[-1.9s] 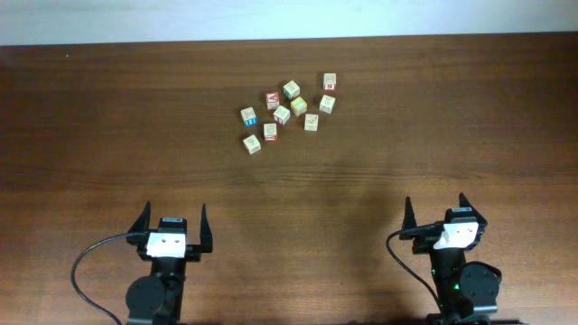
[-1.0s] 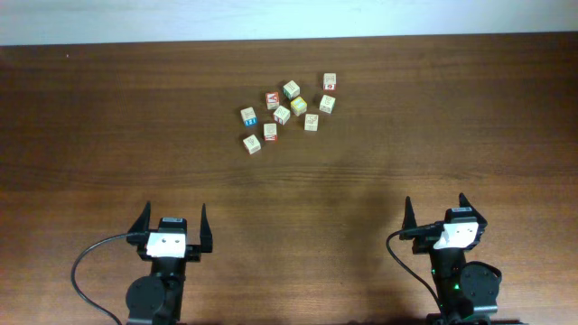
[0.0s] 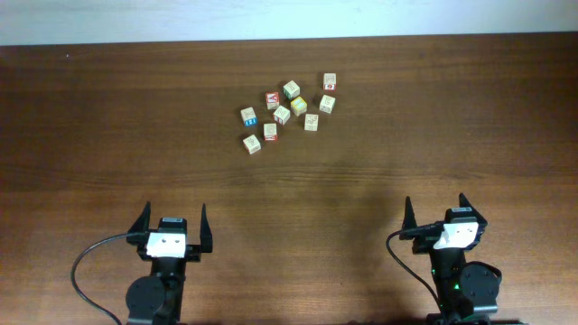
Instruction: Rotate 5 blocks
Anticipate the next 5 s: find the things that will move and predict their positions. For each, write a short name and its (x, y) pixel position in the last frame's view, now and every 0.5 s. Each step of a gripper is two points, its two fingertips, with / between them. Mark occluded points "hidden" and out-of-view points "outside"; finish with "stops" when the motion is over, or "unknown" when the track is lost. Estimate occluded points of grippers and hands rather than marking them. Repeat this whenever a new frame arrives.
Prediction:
robot's left gripper: (150, 203)/(201, 206) (150, 203)/(201, 206) (154, 199)/(205, 204) (149, 193)/(203, 199) (151, 155)/(206, 165) (172, 121)/(222, 135) (199, 102)/(243, 114) (213, 114)/(253, 122) (179, 115)/(224, 112) (170, 117)/(216, 113) (170, 116)/(216, 112)
robot's right gripper: (410, 197)/(458, 194) (409, 197)/(458, 194) (407, 192)/(457, 184) (406, 192)/(458, 181) (404, 182)/(456, 166) (395, 157)/(443, 140) (383, 140)/(425, 132) (364, 134)/(397, 134) (312, 99)/(340, 99) (296, 106)/(317, 108) (300, 115)/(318, 118)

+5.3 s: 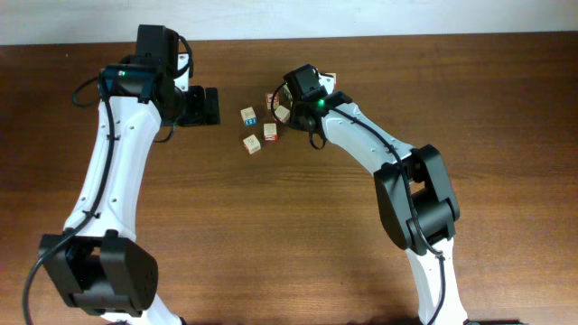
wooden block with red side: hidden hidden hidden (318, 152) (321, 179) (322, 184) stops
wooden block with red edge: (270, 132) (270, 132) (270, 132) (270, 132) (270, 132) (270, 132) (270, 132) (270, 132) (270, 132) hidden (284, 146)
robot's right gripper: (302, 116)/(317, 119) (301, 117)/(316, 120) (306, 123)/(317, 124) (314, 153)/(327, 153) (323, 173)/(338, 172) (286, 120)/(303, 120) (266, 119)/(283, 118) (265, 122)/(281, 122) (261, 126)/(278, 126) (265, 134)/(280, 134) (272, 140)/(282, 140)

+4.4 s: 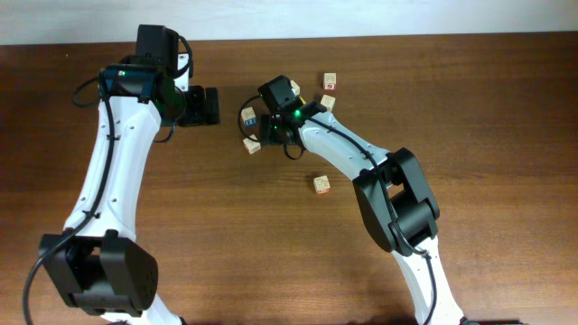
wooden block with red edge: hidden hidden (294, 160) (309, 184) stops
plain wooden block: (252, 144) (252, 144) (252, 144) (252, 144) (252, 144) (252, 144) (252, 144) (252, 144) (252, 144) (258, 147) (276, 166)
robot's right gripper: (264, 133)/(280, 133) (270, 137)/(279, 137) (294, 166)/(305, 166) (303, 184)/(316, 183) (300, 183)/(314, 181) (275, 111)/(293, 110) (249, 136)/(265, 133) (246, 138)/(262, 133) (242, 142)/(257, 137) (252, 148)/(261, 146) (274, 172)/(282, 171)

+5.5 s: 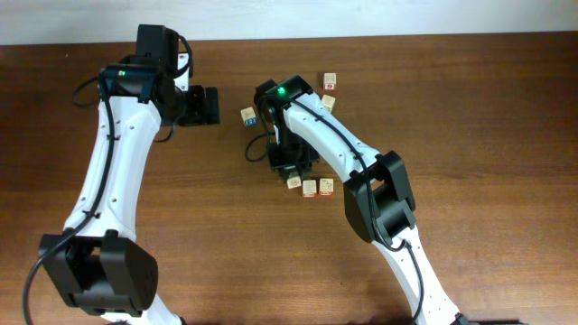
pale wooden block: (327, 104) (327, 104) (327, 104) hidden (327, 104) (327, 104) (327, 104) (333, 102) (348, 97) (369, 132) (346, 168)
robot's right gripper: (288, 180)/(297, 179) (286, 186)/(296, 184) (285, 187)/(299, 184) (283, 180)/(295, 177) (307, 91)/(330, 92) (318, 91)/(336, 95) (322, 99)/(334, 102) (324, 104)/(334, 105) (345, 90)/(356, 91) (363, 129)/(374, 129) (338, 164)/(349, 164)

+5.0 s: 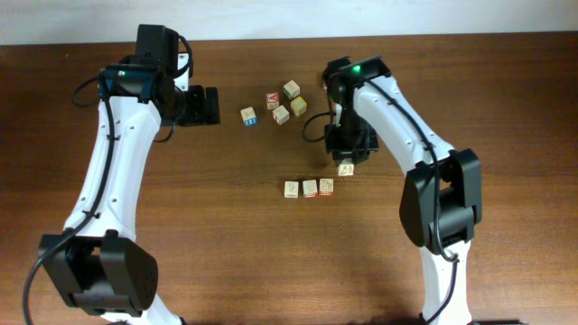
pale wooden block: (346, 168) (341, 181) stops
yellow wooden block: (299, 106) (299, 106) (299, 106) (299, 106) (299, 106) (299, 106) hidden hidden hidden (390, 113) (378, 167)
robot's right gripper: (338, 164)/(349, 164) (334, 180)/(344, 179) (333, 177)/(344, 176) (332, 179)/(346, 178) (307, 96)/(330, 94) (292, 96)/(313, 89) (292, 109)/(307, 102) (297, 109)/(304, 106) (318, 89)/(328, 85) (380, 102)/(391, 101) (367, 162)/(376, 162)

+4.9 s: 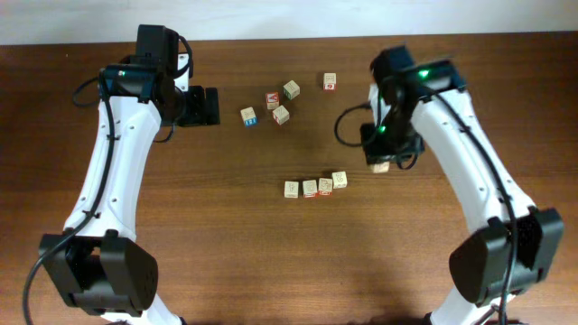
wooden block with red side: (325, 187) (325, 187) (325, 187) (325, 187) (325, 187) (325, 187) (325, 187) (325, 187) (325, 187) (324, 187) (312, 190)
wooden block with red edge: (310, 189) (310, 189) (310, 189) (310, 189) (310, 189) (310, 189) (310, 189) (310, 189) (310, 189) (309, 189) (298, 190)
pale wooden block: (340, 180) (340, 180) (340, 180) (340, 180) (340, 180) (340, 180) (340, 182) (340, 185) (340, 187) (339, 187) (325, 189)
yellow wooden block: (380, 165) (366, 182) hidden (357, 185) (357, 186) (357, 186) (357, 186) (357, 186) (357, 186) (356, 186) (339, 189)
robot's right gripper: (371, 160)/(380, 159) (359, 179)/(367, 179) (354, 179)/(364, 178) (349, 183)/(362, 183) (350, 173)/(365, 173) (338, 156)/(339, 156) (337, 170)/(337, 170) (337, 171)/(337, 170) (383, 166)/(383, 166) (363, 183)/(364, 183) (346, 186)/(346, 186)

